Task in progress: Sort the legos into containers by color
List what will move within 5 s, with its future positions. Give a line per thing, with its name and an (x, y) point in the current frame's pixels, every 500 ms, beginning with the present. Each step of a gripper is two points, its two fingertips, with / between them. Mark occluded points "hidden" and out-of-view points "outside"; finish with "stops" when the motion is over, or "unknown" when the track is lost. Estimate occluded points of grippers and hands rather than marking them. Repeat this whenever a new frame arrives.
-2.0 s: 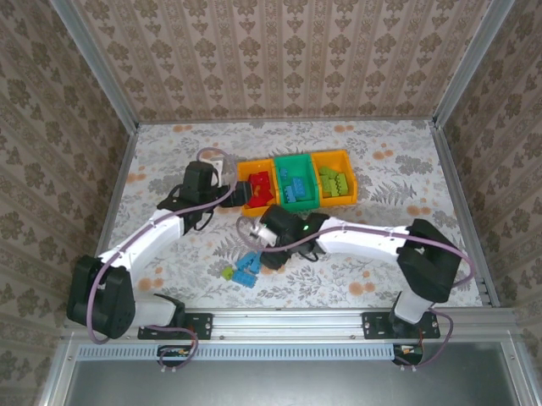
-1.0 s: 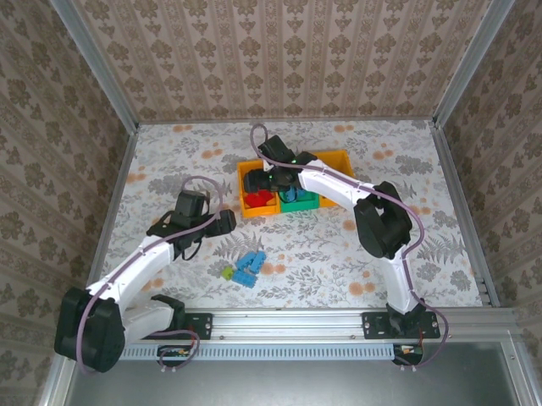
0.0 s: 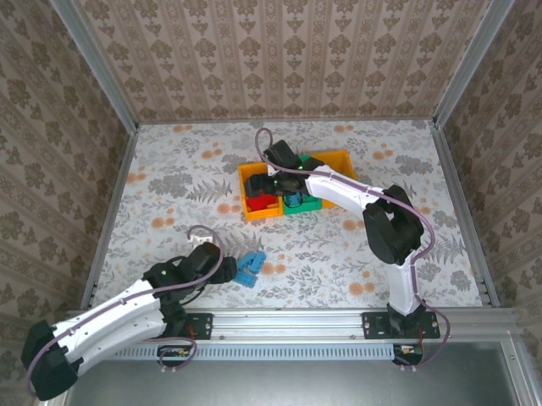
robot's left gripper: (206, 265)/(230, 263) (210, 267)/(231, 269) (210, 268)/(232, 269) (215, 272)/(233, 273) (216, 269)/(230, 269) (214, 266)/(226, 264) (217, 271)/(229, 268) (220, 268)/(227, 267) (218, 254)/(225, 253) (247, 209)/(254, 210) (324, 168)/(330, 169)
robot's right gripper: (251, 190)/(275, 189) (258, 190)/(283, 189) (258, 190)/(283, 189) (258, 190)/(283, 189) (258, 189)/(283, 189) (258, 189)/(283, 189) (258, 189)/(283, 189) (258, 188)/(283, 188) (256, 179)/(281, 179) (320, 162)/(348, 170) (371, 201)/(397, 216)

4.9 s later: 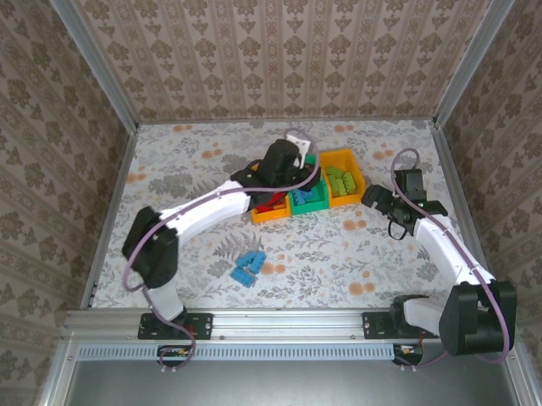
narrow blue brick: (257, 262) (257, 262) (257, 262) (257, 262) (257, 262) (257, 262) (257, 263) (268, 260) (285, 247) (297, 221) (309, 195)
robot's left gripper: (311, 170)/(318, 172) (344, 158)/(349, 159) (339, 159)/(349, 160) (332, 160)/(355, 161) (309, 150)/(335, 154) (241, 166)/(269, 164) (219, 177)/(248, 174) (213, 181)/(242, 177) (203, 190)/(233, 187) (213, 219)/(242, 223) (236, 244)/(260, 259)
robot's right gripper: (369, 197)/(396, 212) (369, 210)/(395, 225) (365, 214)/(391, 229) (365, 214)/(390, 228) (315, 234)/(342, 229) (260, 255)/(285, 247) (248, 264)/(272, 258) (262, 260)/(275, 257) (281, 241)/(288, 240) (303, 176)/(309, 176) (301, 175)/(315, 174)

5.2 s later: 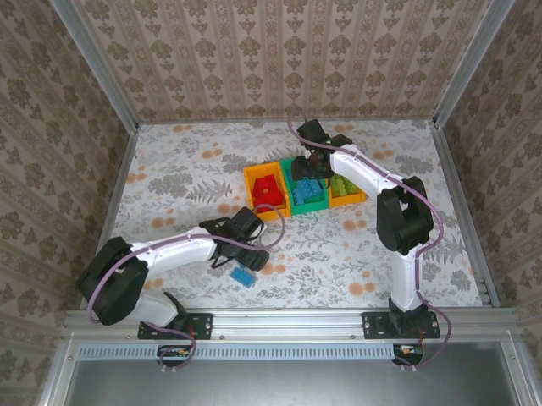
narrow blue brick: (247, 258) (247, 259) hidden hidden (302, 180) (301, 180) (300, 181) (300, 181) (300, 181) (300, 181) hidden
wide blue brick: (243, 277) (243, 277) (243, 277) (243, 277) (243, 277) (243, 277) (243, 277) (243, 276) (247, 248) (269, 205) (301, 182)
robot's left gripper: (240, 246)/(260, 259) (249, 255)/(257, 261) (268, 231)/(273, 235) (303, 173)/(308, 176) (302, 165)/(313, 166) (268, 157)/(295, 155) (195, 180)/(223, 172) (180, 197)/(208, 187) (174, 200)/(202, 189) (173, 203)/(201, 192) (173, 205)/(201, 194)
robot's right gripper: (299, 175)/(317, 173) (306, 164)/(327, 165) (322, 174)/(343, 177) (336, 214)/(357, 217) (324, 237)/(346, 237) (264, 268)/(283, 252) (239, 288)/(253, 268) (245, 279)/(250, 271) (240, 264)/(245, 256) (267, 203)/(275, 199) (299, 182)/(308, 181)

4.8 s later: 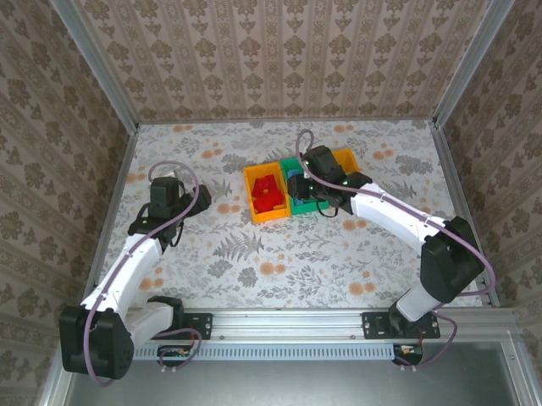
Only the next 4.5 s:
wide blue brick: (296, 182) (310, 182) (301, 178) stops
robot's left gripper: (173, 204)/(201, 193) (173, 206)/(201, 194) (173, 206)/(201, 194) (172, 206)/(200, 194) (163, 208)/(193, 197) (156, 207)/(187, 200) (165, 197)/(195, 197) (160, 196)/(189, 195) stops
robot's right gripper: (290, 186)/(299, 185) (307, 181)/(316, 181) (300, 172)/(315, 172) (305, 170)/(332, 168) (366, 188)/(397, 188) (369, 187)/(399, 189) (362, 190)/(391, 190) stops

